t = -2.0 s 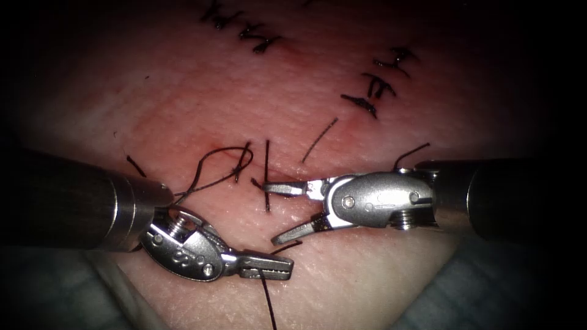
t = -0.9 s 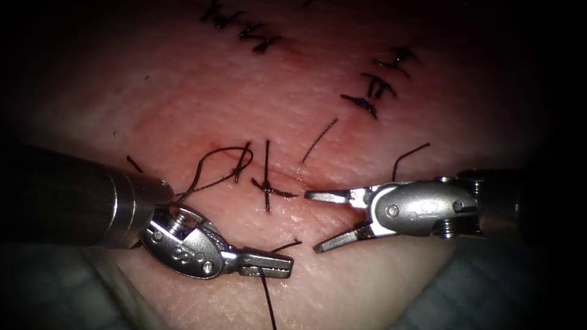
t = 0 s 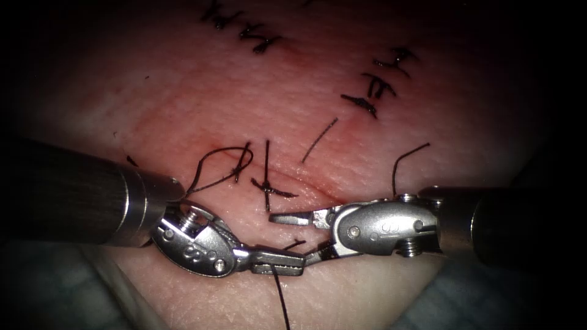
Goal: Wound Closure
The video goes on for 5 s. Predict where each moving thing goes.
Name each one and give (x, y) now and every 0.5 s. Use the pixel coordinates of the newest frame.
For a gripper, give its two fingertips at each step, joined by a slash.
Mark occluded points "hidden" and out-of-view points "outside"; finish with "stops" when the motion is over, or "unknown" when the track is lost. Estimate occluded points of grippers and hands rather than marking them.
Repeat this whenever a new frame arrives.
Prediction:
black suture thread: (279, 282) (282, 282) (284, 277) (290, 254) (300, 238) (305, 235) (305, 235) (300, 234) (286, 228) (282, 222) (289, 222)
left gripper: (305, 260)/(302, 272) (306, 260)/(305, 271) (308, 252)/(304, 276) (311, 225)/(302, 298) (334, 258)/(326, 306) (354, 286)/(347, 318) (355, 301)/(348, 327) (349, 313)/(346, 324) (329, 294)/(325, 307) (321, 270)/(317, 283) (328, 244)/(324, 257)
right gripper: (270, 217)/(287, 266) (276, 243)/(279, 250) (279, 239)/(282, 247) (289, 221)/(291, 229) (297, 190)/(299, 199) (299, 186)/(301, 195) (300, 185)/(302, 195) (300, 184)/(302, 194) (301, 177)/(303, 194) (309, 142)/(311, 198) (283, 156)/(286, 212)

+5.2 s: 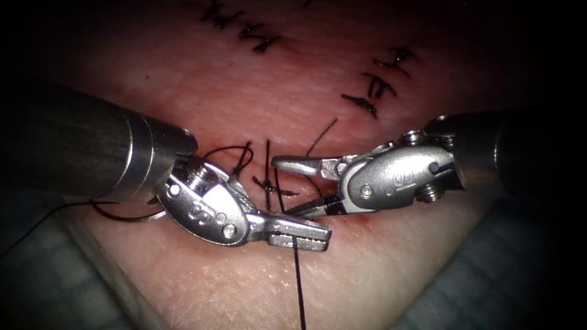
black suture thread: (293, 222) (292, 222) (300, 225) (319, 229) (324, 213) (322, 206) (319, 205) (311, 206) (297, 207) (262, 213) (224, 202)
left gripper: (330, 234)/(327, 247) (331, 233)/(327, 247) (330, 224)/(322, 257) (327, 203)/(309, 284) (343, 225)/(327, 293) (363, 250)/(351, 298) (373, 272)/(364, 306) (364, 288)/(358, 312) (349, 299)/(344, 315) (281, 296)/(277, 310) (198, 280)/(195, 295)
right gripper: (272, 161)/(276, 218) (256, 182)/(259, 210) (253, 187)/(255, 198) (271, 170)/(271, 182) (275, 135)/(275, 145) (270, 122)/(270, 132) (265, 122)/(265, 132) (264, 123)/(265, 133) (263, 125)/(264, 135) (263, 156)/(264, 167) (279, 187)/(282, 219)

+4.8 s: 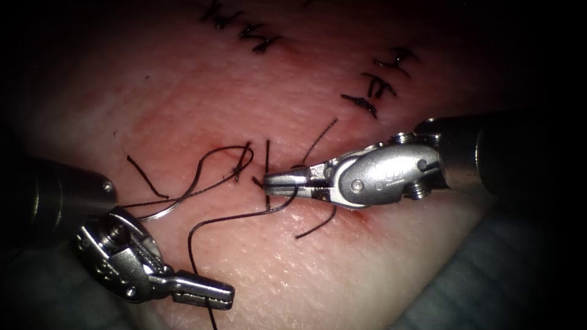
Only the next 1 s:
black suture thread: (238, 217) (202, 179) (188, 165)
left gripper: (233, 291)/(229, 305) (146, 264)/(144, 279) (124, 249)/(122, 265)
right gripper: (263, 180)/(264, 190) (303, 199)/(310, 262) (377, 165)/(376, 229)

